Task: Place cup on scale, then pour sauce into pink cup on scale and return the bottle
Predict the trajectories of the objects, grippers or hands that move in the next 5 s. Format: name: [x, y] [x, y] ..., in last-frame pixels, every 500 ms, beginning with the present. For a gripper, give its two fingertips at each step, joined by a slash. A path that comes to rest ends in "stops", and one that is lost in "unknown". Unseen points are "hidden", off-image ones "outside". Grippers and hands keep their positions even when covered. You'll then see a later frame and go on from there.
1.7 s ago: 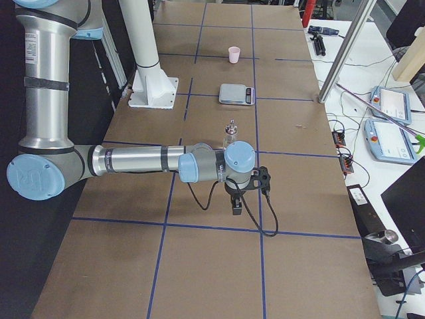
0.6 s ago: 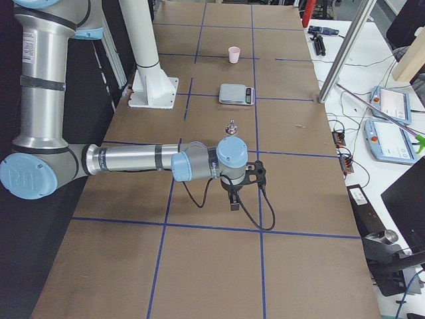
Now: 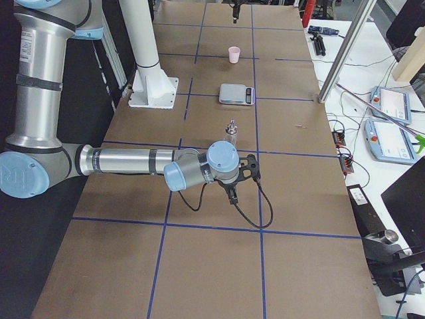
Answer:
pink cup: [234, 54] [234, 54] [234, 54] [235, 54] [237, 53] [239, 55] [238, 67] [236, 78] [236, 85] stops
robot's left gripper: [238, 20]/[235, 24] [237, 37]/[235, 42] [238, 43]/[236, 48] [237, 47]/[235, 52] [235, 52]/[234, 53] [241, 51]/[241, 51] [242, 70]/[242, 71] [238, 79]/[238, 79] [236, 81]/[236, 81] [235, 78]/[235, 83] [234, 61]/[234, 66]
robot's right gripper: [227, 176]/[233, 198] [227, 174]/[233, 196] [227, 174]/[233, 196] [227, 174]/[232, 196] [227, 174]/[232, 196] [227, 173]/[233, 195] [227, 171]/[233, 193] [226, 170]/[232, 192] [227, 170]/[231, 192] [226, 170]/[231, 191] [230, 162]/[235, 182]

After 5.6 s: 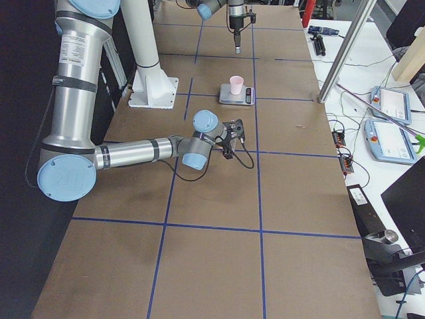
robot's left gripper: [239, 51]/[239, 55] [241, 49]/[241, 53] [241, 49]/[242, 52] [243, 47]/[243, 51] [244, 46]/[245, 49] [244, 46]/[245, 49] [244, 45]/[245, 49] [245, 44]/[246, 48] [253, 33]/[253, 38] [256, 27]/[255, 33] [256, 27]/[255, 33]
robot's right gripper: [229, 136]/[232, 154] [212, 128]/[215, 145] [211, 130]/[214, 146] [213, 129]/[214, 144] [217, 129]/[218, 144] [220, 129]/[220, 143] [221, 129]/[221, 143] [224, 129]/[224, 143] [224, 131]/[224, 145] [225, 133]/[225, 147] [228, 134]/[228, 148]

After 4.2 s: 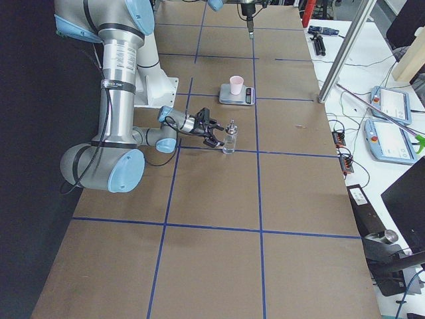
clear glass sauce bottle with metal spout: [230, 138] [230, 138] [230, 138] [230, 137] [231, 136] [233, 127] [236, 115] [238, 105] [241, 95] [243, 88] [244, 88]
robot's left gripper: [255, 29]/[255, 35] [256, 27]/[255, 33] [256, 27]/[255, 33] [256, 27]/[255, 33] [256, 26]/[255, 32] [255, 25]/[254, 31] [258, 16]/[256, 22] [258, 12]/[256, 19] [257, 12]/[255, 19] [258, 7]/[255, 15] [258, 2]/[254, 10]
robot's right gripper: [224, 132]/[225, 146] [226, 134]/[226, 147] [229, 136]/[229, 150] [231, 138]/[230, 151] [233, 137]/[233, 148] [237, 129]/[238, 138] [239, 117]/[241, 124] [241, 102]/[243, 107] [244, 94]/[247, 98] [244, 95]/[247, 97] [245, 96]/[249, 94]

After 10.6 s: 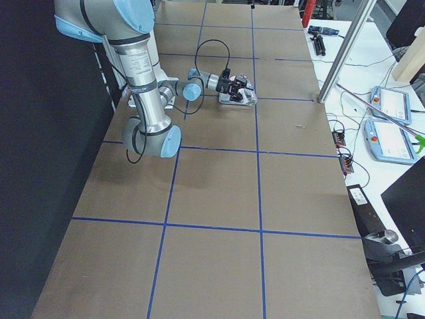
clear glass sauce bottle with metal spout: [246, 92] [244, 91] [242, 90] [240, 93] [241, 100] [241, 106] [242, 112] [242, 119] [241, 126] [240, 133] [240, 134]
robot's right gripper: [251, 99]/[254, 90] [249, 103]/[252, 96] [244, 100]/[248, 96] [242, 99]/[246, 99] [242, 105]/[245, 108] [243, 113]/[246, 118] [245, 116]/[248, 122] [244, 121]/[245, 129] [242, 128]/[243, 137] [243, 134]/[243, 143] [243, 135]/[244, 144]

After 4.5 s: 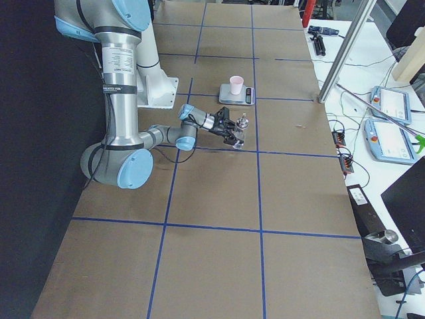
robot's right gripper: [243, 134]/[243, 143] [243, 135]/[244, 144] [243, 135]/[244, 145] [243, 136]/[243, 145] [243, 136]/[243, 145] [242, 133]/[242, 147] [238, 135]/[238, 149] [234, 133]/[235, 147] [229, 131]/[230, 146] [218, 138]/[219, 153] [207, 149]/[209, 164]

